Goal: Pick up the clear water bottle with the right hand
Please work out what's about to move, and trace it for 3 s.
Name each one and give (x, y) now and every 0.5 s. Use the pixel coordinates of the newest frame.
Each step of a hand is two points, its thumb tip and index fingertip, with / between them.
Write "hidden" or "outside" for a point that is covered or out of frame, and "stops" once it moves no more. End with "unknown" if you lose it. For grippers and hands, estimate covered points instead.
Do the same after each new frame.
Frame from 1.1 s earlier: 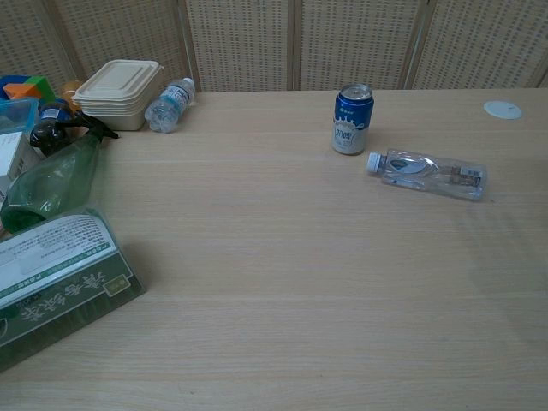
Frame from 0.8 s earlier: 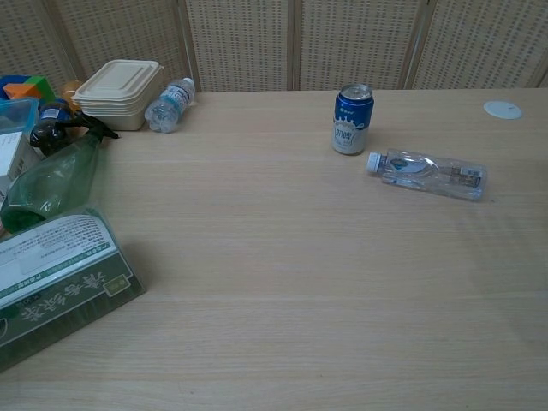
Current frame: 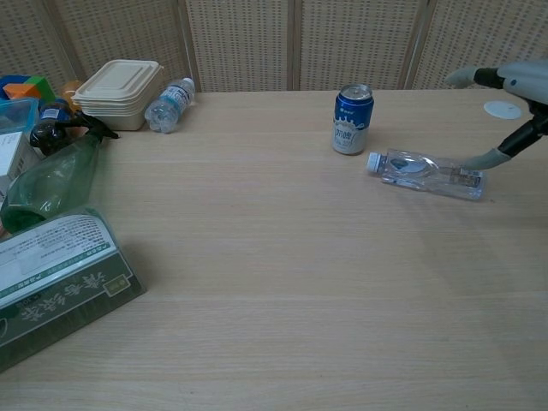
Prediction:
clear water bottle: (429, 175) (429, 175) (429, 175) (429, 175) (426, 169) (428, 125) (439, 37)
right robot hand: (462, 165)/(445, 80) (423, 179)/(415, 110) (419, 194)/(414, 133) (426, 199)/(417, 152) (418, 183)/(419, 152) (417, 143)/(419, 108) (426, 59)/(430, 21)

